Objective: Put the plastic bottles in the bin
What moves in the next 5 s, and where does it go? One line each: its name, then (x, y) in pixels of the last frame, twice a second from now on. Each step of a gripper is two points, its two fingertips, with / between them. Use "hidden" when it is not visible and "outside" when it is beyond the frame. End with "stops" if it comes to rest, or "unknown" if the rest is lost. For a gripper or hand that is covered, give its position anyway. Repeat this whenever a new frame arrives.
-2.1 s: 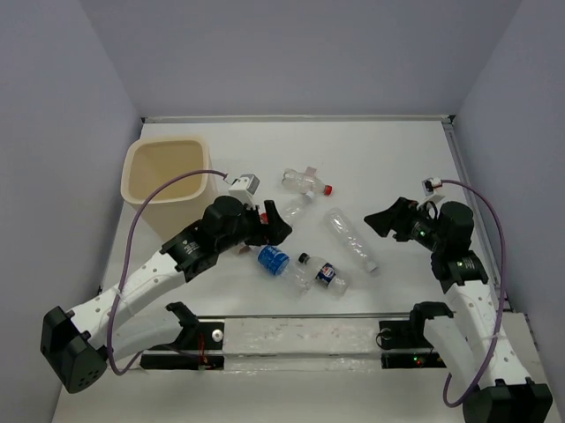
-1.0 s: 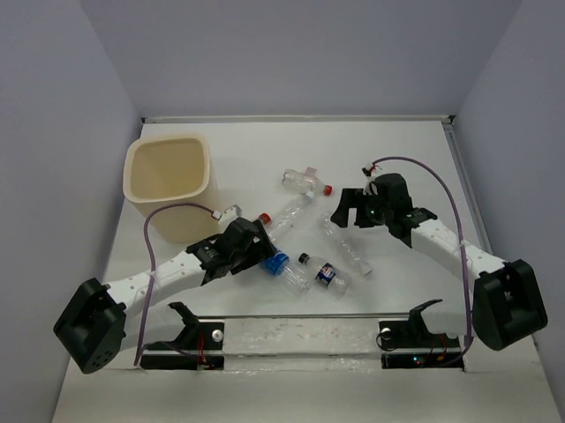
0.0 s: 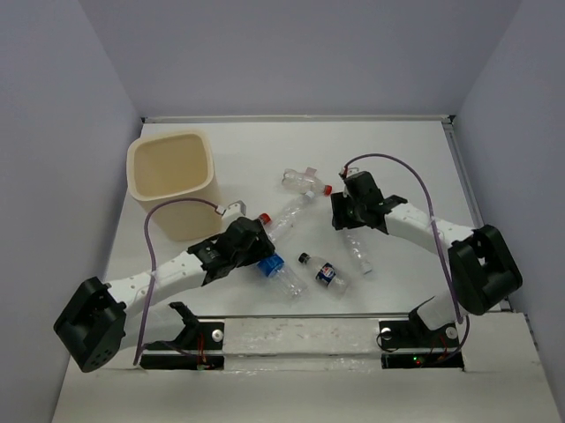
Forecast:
blue-label bottle: (279, 271) (266, 196) (164, 135) hidden (171, 197) hidden hidden (171, 197) stops
clear bottle with white cap: (352, 241) (353, 219) (334, 227) (296, 192) (219, 135) (176, 130) hidden hidden hidden hidden hidden
robot's left gripper: (254, 253)/(273, 246) (228, 171)/(249, 163) (122, 128)/(146, 109) (120, 143)/(153, 124) (128, 157)/(164, 140) (137, 177)/(172, 166) (196, 176)/(228, 179) (272, 218)/(300, 227) (286, 204)/(312, 216) (287, 210)/(307, 219) (290, 212)/(309, 220)
robot's right gripper: (335, 223)/(350, 220) (338, 196)/(353, 194) (314, 208)/(328, 204) (279, 175)/(292, 169) (202, 112)/(215, 106) (156, 129)/(173, 117) (242, 127)/(254, 116) (327, 224)/(343, 220) (318, 256)/(337, 249) (311, 282)/(330, 272) (321, 273)/(329, 270)

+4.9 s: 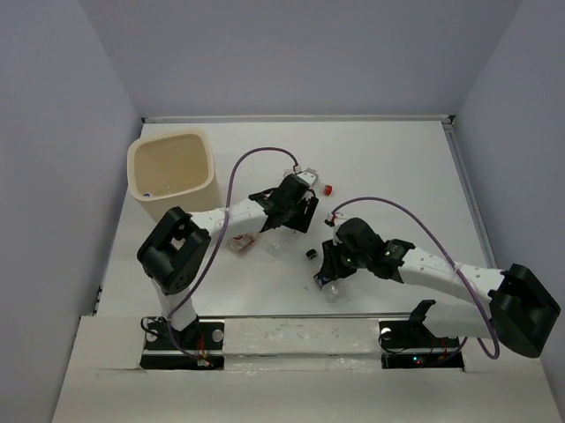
clear bottle with white cap: (290, 225) (287, 182) (179, 129) (177, 162) hidden hidden (175, 187) stops
small Pepsi bottle with black cap: (324, 276) (325, 268) (307, 244) (255, 190) (200, 146) (180, 149) (198, 174) (200, 169) stops
clear bottle with red cap: (305, 183) (305, 183) (305, 183) (305, 183) hidden (305, 183) (305, 183) (305, 183) (304, 184) (314, 180) (321, 166)
robot's left gripper: (289, 216)/(308, 224) (280, 170)/(303, 177) (168, 137)/(196, 129) (149, 146)/(182, 130) (139, 153)/(173, 138) (177, 177)/(211, 177) (253, 208)/(281, 220) (244, 220)/(273, 230) (237, 230)/(264, 238) (236, 235)/(262, 243) (249, 225)/(267, 229)
robot's right gripper: (321, 274)/(327, 271) (321, 268)/(329, 264) (305, 245)/(312, 241) (252, 179)/(260, 172) (201, 147)/(208, 141) (190, 162)/(201, 152) (298, 146)/(313, 138) (304, 182)/(317, 167) (297, 190)/(305, 178) (308, 192)/(316, 182) (312, 170)/(323, 159)

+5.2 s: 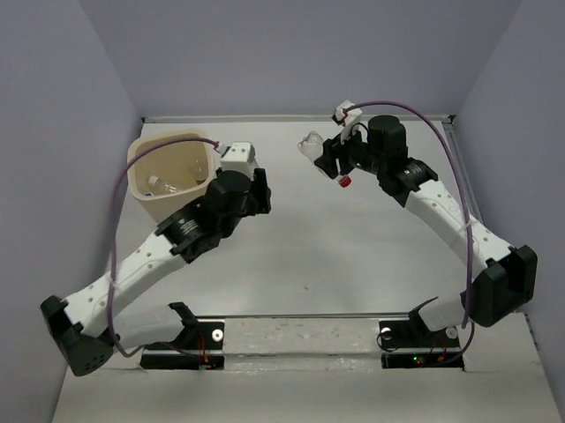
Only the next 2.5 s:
red-label bottle with red cap: hidden (150, 122) hidden (192, 174) stops
clear bottle with red cap: (323, 159) (274, 166) (221, 145) (183, 141) (177, 164) (181, 177)
robot's left gripper: (248, 190)/(269, 191) (160, 142)/(182, 132) (139, 165)/(172, 147) (116, 165)/(149, 145) (118, 159)/(152, 141) (163, 141)/(196, 142)
robot's right gripper: (314, 161)/(326, 150) (268, 170)/(277, 156) (207, 148)/(215, 133) (172, 142)/(180, 131) (162, 157)/(175, 135) (254, 171)/(254, 171)

